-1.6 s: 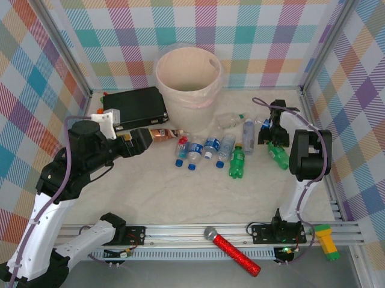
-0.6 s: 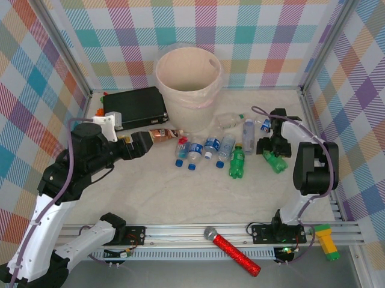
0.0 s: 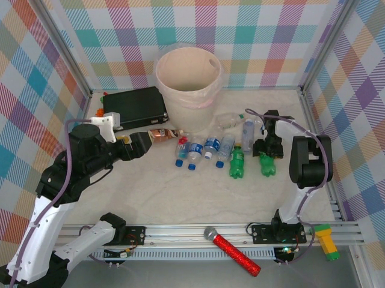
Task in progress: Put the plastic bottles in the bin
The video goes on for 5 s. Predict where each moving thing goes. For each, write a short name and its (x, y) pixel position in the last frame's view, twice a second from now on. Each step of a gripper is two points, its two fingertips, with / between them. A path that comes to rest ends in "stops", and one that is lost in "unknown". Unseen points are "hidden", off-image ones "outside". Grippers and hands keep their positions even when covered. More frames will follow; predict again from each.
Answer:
green soda bottle: (266, 161) (268, 144) (269, 128) (244, 92) (215, 59) (206, 52) (201, 78) (197, 84) stops
robot's left gripper: (128, 138)/(149, 136) (128, 138)/(149, 135) (130, 137)/(151, 134) (128, 133)/(149, 129) (119, 134)/(141, 130) (114, 138)/(136, 134) (113, 138)/(135, 134) (124, 143)/(146, 139) (135, 146)/(156, 141) (148, 147)/(169, 141) (166, 156)/(181, 154)
robot's right gripper: (258, 157)/(273, 158) (258, 153)/(271, 155) (264, 123)/(278, 125) (231, 79)/(246, 79) (204, 44)/(219, 43) (195, 44)/(209, 44) (189, 45)/(211, 42) (187, 44)/(212, 40) (199, 78)/(223, 76) (218, 116)/(241, 115) (224, 124)/(247, 123)

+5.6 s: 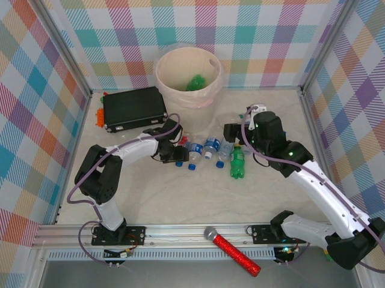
bottle with red flower label: (182, 149) (183, 148) (182, 146) (178, 125) (177, 90) (182, 63) (178, 56) (180, 73) (182, 86) stops
robot's left gripper: (175, 160)/(186, 159) (173, 166)/(183, 166) (177, 164)/(181, 164) (171, 154)/(176, 154) (176, 108)/(181, 108) (177, 86)/(182, 85) (178, 75)/(184, 74) (173, 73)/(189, 69) (168, 77)/(189, 71) (141, 104)/(163, 99) (135, 123)/(155, 117)

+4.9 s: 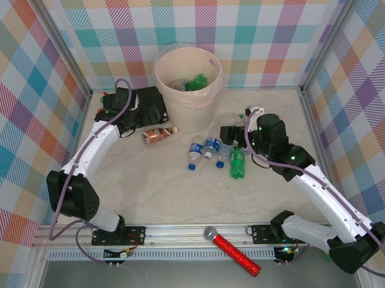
brown label bottle: (159, 135) (160, 136) (160, 138) (161, 139) (164, 140) (162, 138) (155, 124) (151, 82) (164, 53) (181, 50) (195, 65)
robot's left gripper: (133, 123)/(154, 116) (141, 128)/(160, 123) (145, 129)/(163, 125) (150, 140)/(166, 137) (158, 146)/(172, 144) (159, 148)/(169, 147) (150, 138)/(160, 136) (147, 96)/(159, 93) (164, 67)/(175, 63) (184, 61)/(194, 56) (186, 63)/(200, 59)
robot's right gripper: (223, 128)/(245, 126) (223, 129)/(244, 127) (223, 130)/(244, 128) (222, 130)/(244, 128) (223, 130)/(244, 128) (223, 129)/(244, 128) (220, 128)/(241, 125) (218, 122)/(238, 118) stops

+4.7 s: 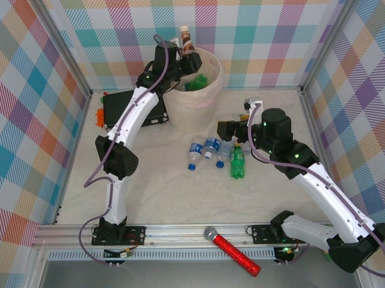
brown label bottle: (188, 48) (197, 71) hidden hidden hidden hidden hidden hidden hidden hidden hidden
pale blue bottle with white cap: (248, 136) (248, 136) (248, 136) (248, 136) (248, 136) (248, 136) (248, 136) (248, 135) (247, 118) (231, 73) (213, 47)
robot's left gripper: (187, 62)/(197, 59) (185, 64)/(201, 59) (181, 64)/(201, 57) (171, 85)/(192, 80) (163, 110)/(184, 107) (158, 117)/(179, 117) (156, 119)/(178, 119) (155, 119)/(177, 118) (153, 118)/(175, 116) (147, 117)/(170, 115) (129, 116)/(154, 113)
robot's right gripper: (219, 122)/(240, 118) (219, 123)/(240, 118) (222, 123)/(244, 119) (231, 127)/(252, 129) (244, 125)/(259, 131) (242, 122)/(256, 126) (242, 131)/(254, 134) (242, 132)/(251, 134) (241, 108)/(252, 109) (222, 60)/(236, 58) (200, 38)/(214, 36)

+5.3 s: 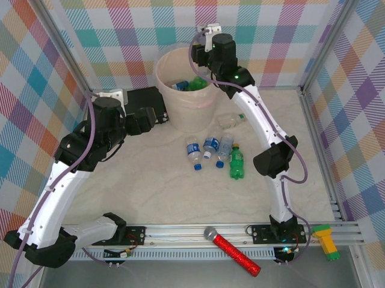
pale blue bottle with white cap: (203, 51) (194, 68) (188, 82) stops
clear bottle with green cap: (229, 121) (229, 121) (229, 121) (229, 121) (229, 121) (229, 121) (229, 121) (230, 121) (233, 114) (242, 95) (227, 74)
robot's left gripper: (123, 116)/(149, 112) (123, 118)/(149, 114) (125, 118)/(151, 114) (138, 120)/(162, 118) (150, 123)/(173, 122) (151, 121)/(173, 120) (147, 120)/(170, 119) (145, 119)/(169, 117) (144, 120)/(168, 118) (132, 119)/(157, 116) (126, 118)/(152, 114)
robot's right gripper: (195, 46)/(208, 43) (189, 47)/(213, 42) (190, 50)/(214, 46) (213, 66)/(237, 66) (248, 89)/(263, 100) (243, 104)/(251, 115) (241, 111)/(246, 122) (240, 115)/(244, 122) (243, 107)/(246, 113) (254, 82)/(259, 88) (236, 48)/(244, 51)

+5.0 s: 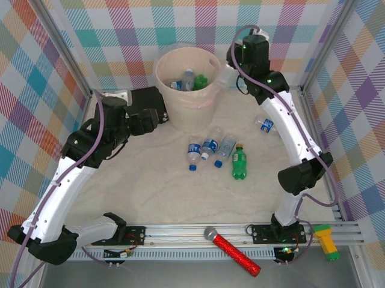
clear bottle with green cap: (227, 74) (200, 61) (190, 72) (183, 84) (177, 85) stops
green bottle with yellow cap: (239, 163) (239, 163) (239, 163) (239, 163) (239, 163) (239, 163) (239, 163) (239, 163) (239, 163) (239, 163) (245, 148)
robot's left gripper: (126, 118)/(152, 114) (122, 118)/(148, 113) (118, 118)/(144, 113) (118, 118)/(144, 113) (125, 120)/(150, 116) (145, 123)/(168, 122) (158, 126)/(179, 126) (161, 128)/(182, 128) (158, 128)/(180, 129) (156, 127)/(178, 128) (154, 125)/(176, 126)
robot's right gripper: (236, 48)/(244, 52) (201, 34)/(209, 35) (178, 52)/(187, 50) (170, 55)/(194, 48) (175, 57)/(200, 51) (205, 72)/(230, 70) (244, 110)/(263, 115) (242, 136)/(254, 139) (237, 145)/(248, 148) (237, 148)/(244, 149) (244, 129)/(250, 130)

